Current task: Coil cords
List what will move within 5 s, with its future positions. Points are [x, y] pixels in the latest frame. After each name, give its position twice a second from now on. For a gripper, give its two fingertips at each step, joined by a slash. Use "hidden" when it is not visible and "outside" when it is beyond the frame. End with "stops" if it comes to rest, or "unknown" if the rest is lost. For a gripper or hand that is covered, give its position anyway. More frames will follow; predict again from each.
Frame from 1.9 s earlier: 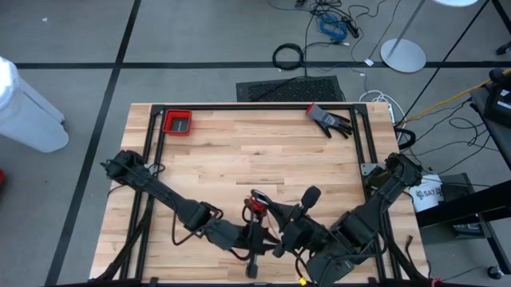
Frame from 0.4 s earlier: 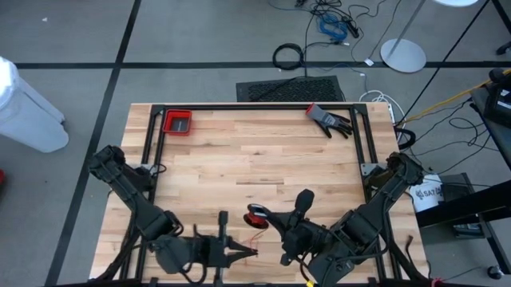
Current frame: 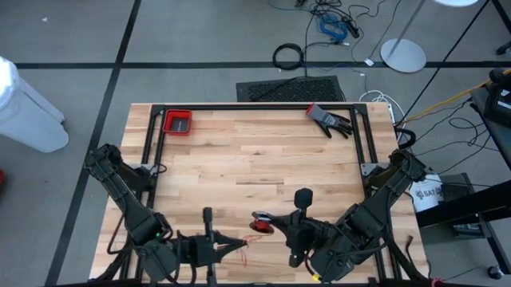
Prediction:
spool of red wire: [262, 223] [263, 236] [269, 246] [273, 247] [273, 248] [286, 241] [295, 239] [304, 240] [310, 241] [315, 241] [321, 242]
thin red cord: [248, 248] [244, 247] [245, 242] [247, 242] [249, 246] [255, 245] [259, 243] [262, 244] [266, 244] [270, 243] [274, 243]
robot's left gripper: [248, 242]/[248, 242] [247, 238]/[247, 238] [246, 233]/[246, 233] [247, 237]/[247, 237] [252, 235]/[252, 243] [252, 235]/[252, 243] [249, 233]/[250, 241] [257, 227]/[258, 235] [258, 230]/[259, 237] [267, 231]/[269, 243] [267, 238]/[267, 255]
robot's right gripper: [270, 219]/[270, 219] [270, 231]/[270, 231] [275, 240]/[275, 240] [282, 242]/[282, 242] [282, 243]/[282, 243] [293, 237]/[293, 237] [306, 234]/[306, 234] [312, 239]/[312, 239] [327, 234]/[327, 234] [330, 236]/[330, 236] [333, 238]/[333, 238]

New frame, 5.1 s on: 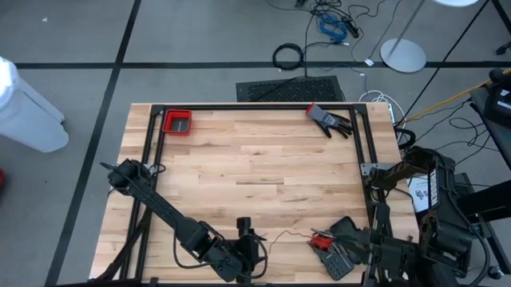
spool of red wire: [322, 242] [322, 242] [322, 242] [322, 242] [322, 242] [322, 242] [323, 237] [318, 223] [298, 205] [281, 195] [269, 195]
thin red cord: [275, 243] [275, 243] [275, 243] [275, 243] [275, 243] [276, 240] [278, 234] [280, 222] [279, 232] [279, 239] [277, 241]
robot's left gripper: [267, 240]/[267, 257] [271, 242]/[271, 260] [273, 241]/[273, 255] [273, 243]/[273, 253] [273, 243]/[273, 253] [273, 240]/[274, 248] [273, 243]/[273, 244] [278, 225]/[278, 225] [288, 227]/[288, 227] [297, 239]/[297, 239] [298, 249]/[298, 249]
robot's right gripper: [333, 238]/[333, 238] [334, 238]/[334, 238] [334, 238]/[334, 238] [334, 238]/[334, 238] [334, 238]/[334, 238] [334, 238]/[334, 238] [334, 238]/[334, 238] [329, 222]/[329, 222] [310, 203]/[310, 203] [291, 194]/[291, 194] [279, 192]/[279, 192]

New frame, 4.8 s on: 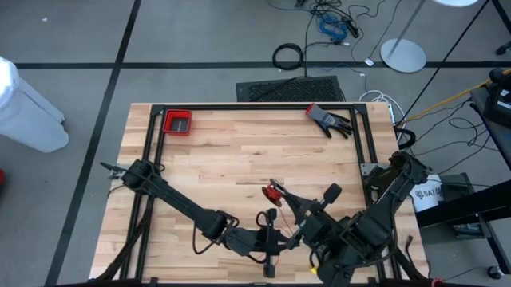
thin red cord: [279, 239] [274, 243] [270, 243] [265, 244] [262, 244] [259, 239] [259, 234] stops
robot's left gripper: [299, 245]/[299, 245] [295, 254]/[295, 254] [279, 264]/[279, 264] [277, 252]/[276, 265] [258, 254]/[256, 267] [249, 256]/[246, 270] [246, 221]/[249, 234] [259, 208]/[265, 218] [263, 200]/[269, 210] [264, 192]/[271, 201] [264, 189]/[270, 198]
robot's right gripper: [285, 193]/[285, 193] [273, 194]/[273, 194] [272, 194]/[272, 194] [273, 195]/[273, 195] [283, 198]/[283, 198] stops

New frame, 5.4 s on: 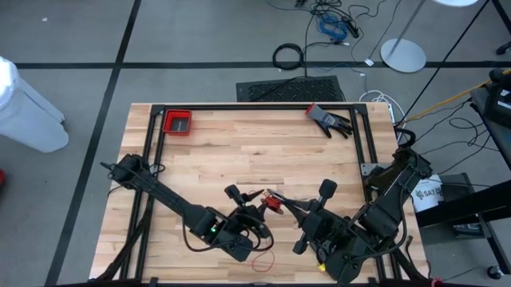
spool of red wire: [273, 202] [273, 202] [273, 201] [270, 199] [264, 197] [259, 194] [258, 195] [259, 196] [259, 203] [264, 216] [273, 229]
thin red cord: [259, 234] [259, 234] [259, 234] [260, 234] [261, 235] [263, 236] [263, 237] [261, 239] [259, 241] [260, 245] [262, 250]
robot's left gripper: [264, 189]/[270, 197] [267, 189]/[270, 195] [269, 193]/[269, 193] [271, 196]/[271, 196] [275, 200]/[275, 200] [277, 207]/[277, 207] [276, 207]/[276, 207] [273, 222]/[273, 222] [248, 216]/[248, 216] [244, 214]/[244, 214] [249, 224]/[250, 227]
robot's right gripper: [283, 200]/[283, 200] [283, 200]/[283, 200] [283, 200]/[283, 200] [282, 196]/[282, 196] [270, 193]/[270, 193] [268, 192]/[268, 192] [266, 194]/[266, 194] [267, 192]/[267, 192] [265, 201]/[265, 201] [270, 219]/[270, 219] [278, 227]/[278, 227]

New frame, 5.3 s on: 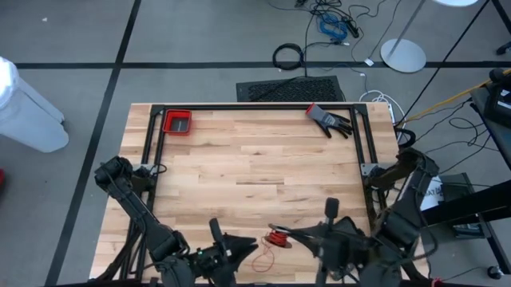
spool of red wire: [278, 237] [288, 230] [295, 226] stops
robot's left gripper: [257, 240]/[258, 246] [257, 239]/[259, 246] [266, 233]/[268, 240] [274, 232]/[277, 244] [277, 228]/[281, 241] [279, 228]/[282, 241] [283, 231]/[284, 238] [282, 234]/[282, 235] [281, 233]/[282, 241] stops
robot's right gripper: [288, 232]/[288, 232] [303, 233]/[303, 233] [306, 224]/[306, 224] stops

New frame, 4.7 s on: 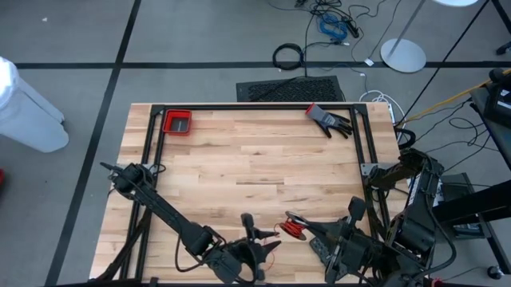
spool of red wire: [295, 226] [295, 226] [295, 226] [295, 226] [295, 226] [295, 226] [293, 224] [287, 219] [282, 214] [273, 202] [269, 197]
thin red cord: [267, 250] [267, 250] [267, 250] [267, 250] [267, 250] [269, 250] [270, 248] [272, 244] [274, 239] [279, 237] [281, 235]
robot's left gripper: [280, 233]/[281, 241] [277, 234]/[279, 241] [277, 231]/[279, 239] [279, 231]/[281, 239] [280, 232]/[281, 238] [280, 234]/[280, 235] [282, 235]/[282, 235] [290, 214]/[290, 214] [292, 215]/[292, 215] [298, 223]/[298, 223] [298, 244]/[298, 244]
robot's right gripper: [306, 224]/[306, 224] [306, 224]/[306, 224] [306, 224]/[306, 224] [306, 224]/[306, 224] [306, 224]/[306, 224] [306, 224]/[306, 224] [306, 223]/[306, 223] [303, 220]/[303, 220] [293, 211]/[293, 211] [280, 200]/[280, 200] [281, 191]/[281, 191]

